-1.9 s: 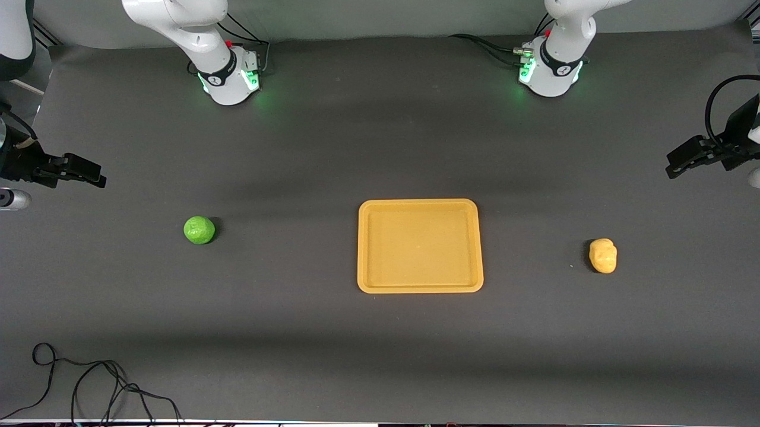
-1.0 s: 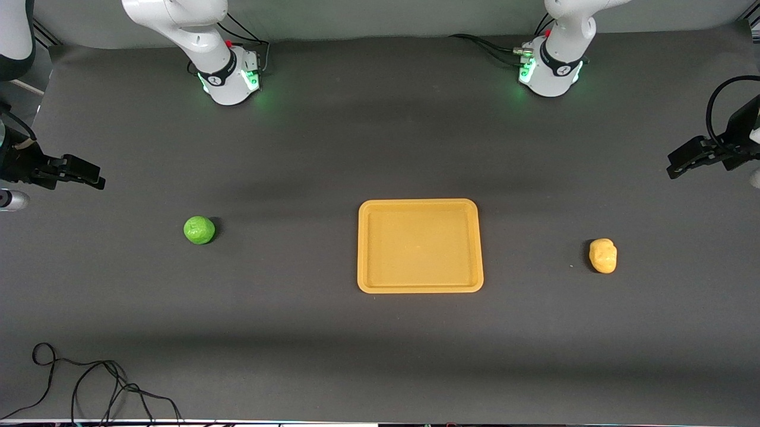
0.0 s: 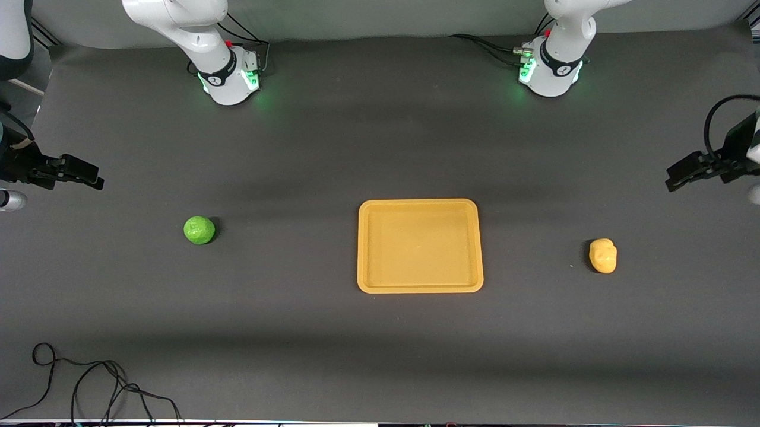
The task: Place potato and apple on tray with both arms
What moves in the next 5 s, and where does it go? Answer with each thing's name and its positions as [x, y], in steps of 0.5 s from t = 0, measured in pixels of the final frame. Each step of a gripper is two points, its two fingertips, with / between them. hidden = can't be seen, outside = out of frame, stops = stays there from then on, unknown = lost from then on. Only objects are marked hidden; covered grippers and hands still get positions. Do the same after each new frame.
yellow potato: [603, 255] [603, 255] [603, 255] [603, 255] [603, 255] [601, 256] [594, 256] [574, 244] hidden hidden hidden
robot's left gripper: [671, 187]/[721, 179] [653, 222]/[698, 215] [622, 236]/[661, 231] [591, 251]/[626, 249] [585, 260]/[619, 259] [582, 261]/[613, 261] [589, 268]/[610, 266] [567, 260]/[591, 255] [490, 235]/[513, 229] [456, 244]/[477, 237] [454, 247]/[474, 241]

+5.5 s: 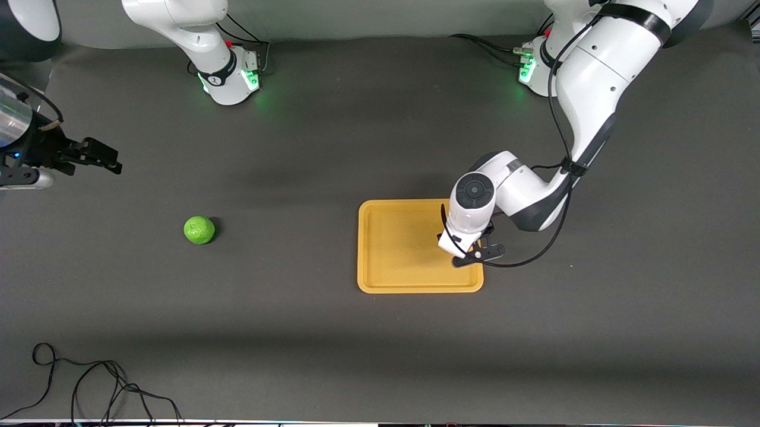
green apple: [199, 230] [199, 230] [199, 230] [199, 230] [199, 230] [196, 235] [156, 239] [206, 244] [311, 225] [411, 207] [413, 228]
robot's left gripper: [453, 245]/[473, 240] [446, 245]/[477, 237] [470, 261]/[504, 250] [570, 245]/[611, 238] [664, 192]/[715, 184] [684, 189]/[735, 179] [688, 184]/[739, 176] [680, 184]/[732, 176] [672, 181]/[723, 175] stops
robot's right gripper: [76, 171]/[119, 170] [103, 180]/[143, 178] [149, 204]/[183, 203] [174, 222]/[205, 219] [186, 231]/[215, 228] [186, 239]/[210, 236] [145, 243]/[173, 239] [184, 246]/[217, 241] [324, 224]/[356, 226] [390, 211]/[420, 211] [397, 231]/[422, 231]

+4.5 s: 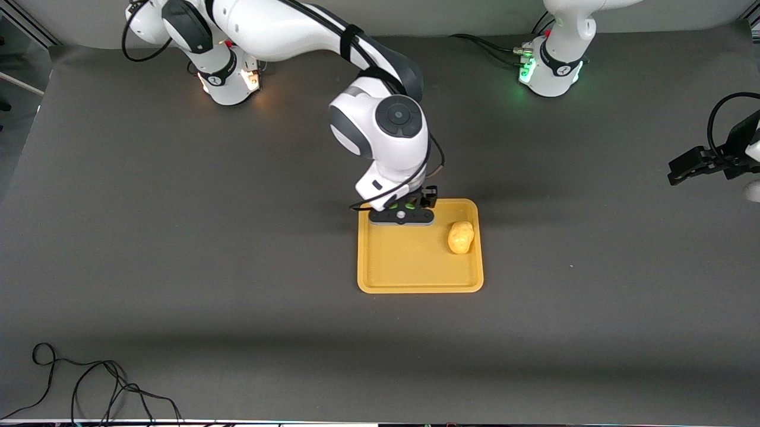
green apple: [411, 205] [413, 226] [413, 234] [408, 241] stops
robot's right gripper: [388, 211]/[417, 211] [397, 230]/[423, 230] [398, 237]/[423, 237] [395, 245]/[420, 245] [391, 244]/[424, 244] [353, 220]/[393, 221] [223, 215]/[270, 212] [105, 191]/[153, 188] [57, 189]/[105, 188] [46, 188]/[94, 187] [55, 182]/[100, 181]

